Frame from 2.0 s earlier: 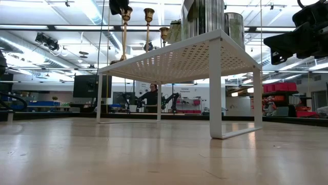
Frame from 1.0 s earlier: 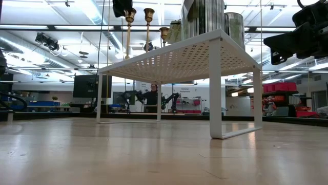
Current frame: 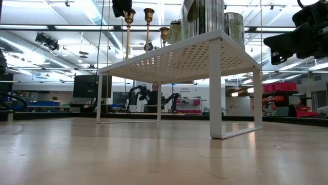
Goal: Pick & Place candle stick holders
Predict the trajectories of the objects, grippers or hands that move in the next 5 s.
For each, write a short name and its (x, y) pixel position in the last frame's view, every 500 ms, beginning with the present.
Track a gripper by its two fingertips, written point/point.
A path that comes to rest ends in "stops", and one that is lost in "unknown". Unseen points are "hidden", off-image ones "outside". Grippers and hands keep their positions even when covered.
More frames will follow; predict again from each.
robot's left gripper: (132, 20)/(132, 12) (133, 21)/(132, 13) (133, 21)/(132, 13) (133, 21)/(132, 13) (133, 23)/(132, 13) (133, 24)/(132, 11) (131, 24)/(130, 10) (127, 23)/(125, 6) (115, 11)/outside (106, 3)/outside outside

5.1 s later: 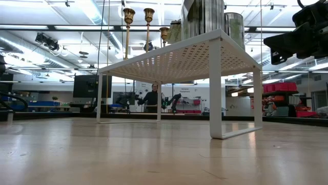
robot's left gripper: outside outside outside outside (96, 4)/(96, 4) (88, 5)/(88, 5) (85, 12)/(85, 12) (82, 18)/(82, 18) (86, 20)/(86, 20) (81, 23)/(81, 23) (81, 21)/(81, 21)

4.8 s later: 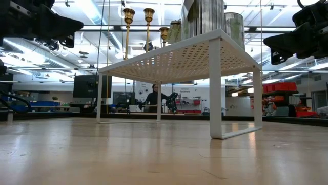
robot's left gripper: (81, 22)/(81, 22) (82, 25)/(82, 24) (84, 28)/(83, 28) (81, 30)/(81, 30) (78, 38)/(78, 38) (76, 36)/(76, 36) (79, 39)/(78, 38) stops

